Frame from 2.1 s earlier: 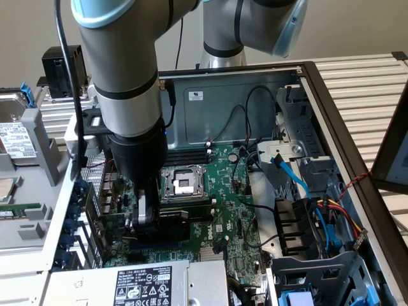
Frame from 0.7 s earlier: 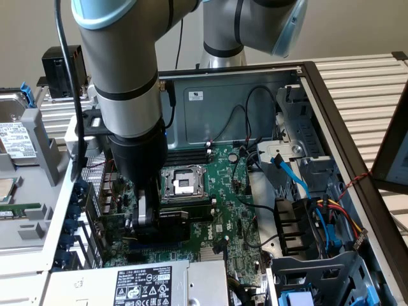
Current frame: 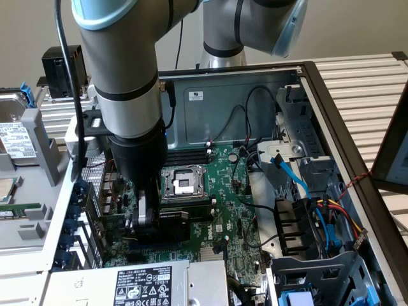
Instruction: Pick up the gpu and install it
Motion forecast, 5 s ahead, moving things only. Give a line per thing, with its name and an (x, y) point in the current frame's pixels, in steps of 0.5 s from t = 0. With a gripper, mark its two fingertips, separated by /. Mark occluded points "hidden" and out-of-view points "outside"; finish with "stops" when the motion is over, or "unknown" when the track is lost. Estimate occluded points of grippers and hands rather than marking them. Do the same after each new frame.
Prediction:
gripper: (169, 239)/(167, 249) (169, 240)/(167, 249) (168, 240)/(167, 249) (168, 240)/(167, 249) (168, 240)/(166, 249) (168, 240)/(166, 249) (168, 240)/(166, 250) (168, 232)/(165, 249) (165, 219)/(161, 236) (162, 206)/(158, 222) (159, 193)/(155, 209)

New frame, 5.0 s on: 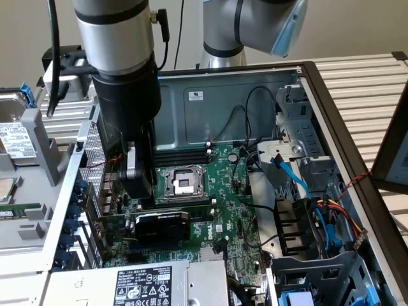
gripper: (159, 193)/(155, 209) (158, 191)/(155, 208) (158, 191)/(155, 208) (158, 192)/(155, 207) (157, 197)/(156, 202) (156, 200)/(156, 200) (151, 204)/(151, 204) (152, 210)/(152, 210) (151, 216)/(151, 216) (150, 220)/(150, 220) (149, 221)/(149, 221)

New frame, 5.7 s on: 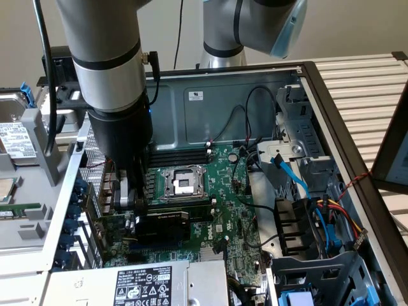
gripper: (148, 225)/(148, 225) (148, 227)/(148, 227) (148, 227)/(148, 228) (148, 226)/(148, 226) (145, 219)/(145, 219) (146, 217)/(146, 218) (153, 218)/(153, 218) (164, 218)/(164, 219) (167, 221)/(167, 221) (168, 222)/(168, 223) (167, 225)/(167, 225)

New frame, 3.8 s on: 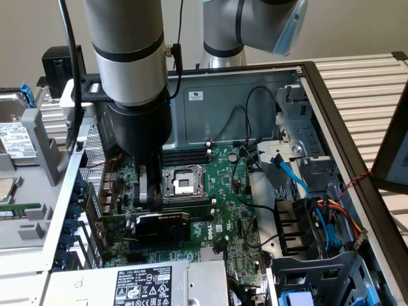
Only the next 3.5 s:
gripper: (167, 219)/(167, 220) (168, 222)/(168, 222) (167, 224)/(167, 224) (167, 226)/(167, 226) (165, 227)/(165, 227) (163, 218)/(163, 218) (160, 204)/(160, 205) (159, 200)/(159, 200)

